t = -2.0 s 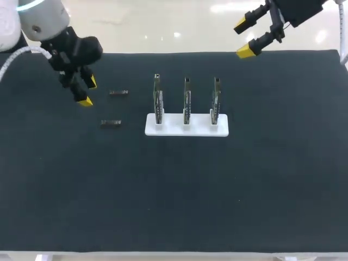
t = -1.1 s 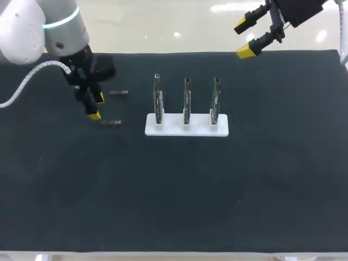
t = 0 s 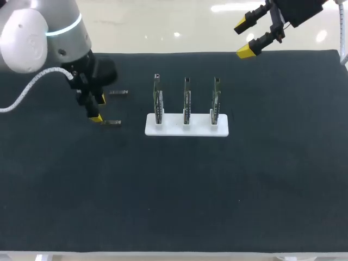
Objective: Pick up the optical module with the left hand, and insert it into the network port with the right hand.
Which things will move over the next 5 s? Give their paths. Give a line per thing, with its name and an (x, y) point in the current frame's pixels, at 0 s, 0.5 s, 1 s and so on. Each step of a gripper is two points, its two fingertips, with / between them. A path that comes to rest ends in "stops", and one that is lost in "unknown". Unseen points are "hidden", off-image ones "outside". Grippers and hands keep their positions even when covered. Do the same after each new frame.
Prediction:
small metal optical module: (111, 123) (111, 123) (111, 123) (111, 123) (113, 114) (109, 94) (96, 73) (83, 62) (87, 57) (110, 52) (140, 49)
robot's left gripper: (102, 100)/(98, 122) (104, 106)/(100, 128) (105, 108)/(101, 131) (106, 110)/(102, 131) (107, 112)/(106, 121) (106, 89)/(103, 99) (95, 71)/(91, 81) (78, 57)/(74, 68) (79, 56)/(74, 67) (110, 52)/(107, 63) (141, 50)/(139, 61)

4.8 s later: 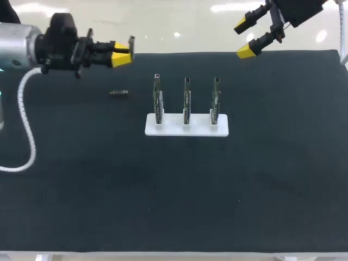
small metal optical module: (132, 49) (153, 49) (166, 48) (170, 50) stops
robot's left gripper: (130, 49)/(128, 60) (151, 50)/(150, 60) (166, 50)/(165, 60) (169, 51)/(168, 61) stops
robot's right gripper: (239, 54)/(237, 31) (239, 54)/(237, 31) (239, 54)/(237, 31) (239, 54)/(237, 31) (235, 52)/(232, 29) (198, 46)/(198, 22) (171, 44)/(175, 23) (169, 46)/(173, 30) (167, 46)/(170, 35) (167, 43)/(168, 38) (166, 42)/(167, 38)

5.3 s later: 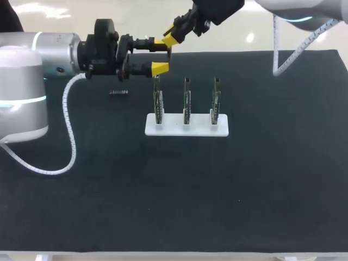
small metal optical module: (169, 49) (171, 50) (172, 51) (173, 52) (174, 51) (179, 55) (184, 61) (185, 64) (186, 65) (187, 67) (187, 68)
robot's left gripper: (170, 44)/(168, 68) (149, 41)/(148, 67) (117, 42)/(112, 69) (111, 40)/(102, 65) stops
robot's right gripper: (166, 41)/(167, 38) (167, 42)/(168, 39) (168, 43)/(169, 39) (170, 45)/(171, 41) (170, 43)/(171, 39) (176, 48)/(176, 44) (182, 56)/(182, 52) (183, 59)/(182, 56) (183, 60)/(183, 57) stops

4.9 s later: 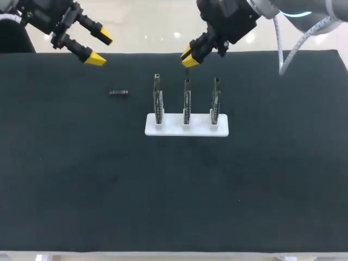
small metal optical module: (187, 68) (188, 70) (188, 71) (188, 72) (188, 78) (188, 83) stops
robot's right gripper: (185, 63)/(184, 59) (186, 63)/(186, 60) (186, 65)/(185, 61) (186, 66)/(185, 63) (185, 65)/(184, 58) (183, 58)/(183, 48) (182, 66)/(182, 65) (183, 72)/(183, 71) (183, 75)/(183, 75) (184, 62)/(184, 62) (203, 43)/(203, 43)

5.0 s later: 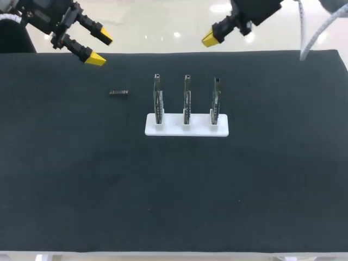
robot's left gripper: (112, 40)/(102, 64) (112, 40)/(102, 64) (112, 40)/(102, 64) (112, 40)/(102, 64) (112, 40)/(102, 65) (97, 50)/(88, 73) (97, 60)/(90, 81) (107, 65)/(101, 85) (114, 74)/(108, 92) stops
robot's right gripper: (203, 43)/(203, 43) (240, 45)/(240, 45) (257, 47)/(256, 46) (258, 55)/(254, 38) (259, 58)/(254, 36) stops

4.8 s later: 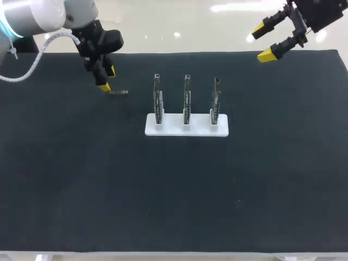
small metal optical module: (119, 92) (119, 92) (119, 92) (119, 92) (120, 88) (119, 71) (117, 57) (114, 55) (112, 54) (125, 56) (147, 59)
robot's left gripper: (113, 73)/(107, 91) (115, 77)/(111, 96) (114, 80)/(111, 99) (114, 81)/(111, 99) (114, 86)/(112, 94) (115, 67)/(113, 74) (111, 48)/(107, 56) (104, 48)/(98, 57) (105, 48)/(99, 57) (128, 59)/(122, 69) (158, 64)/(153, 74)

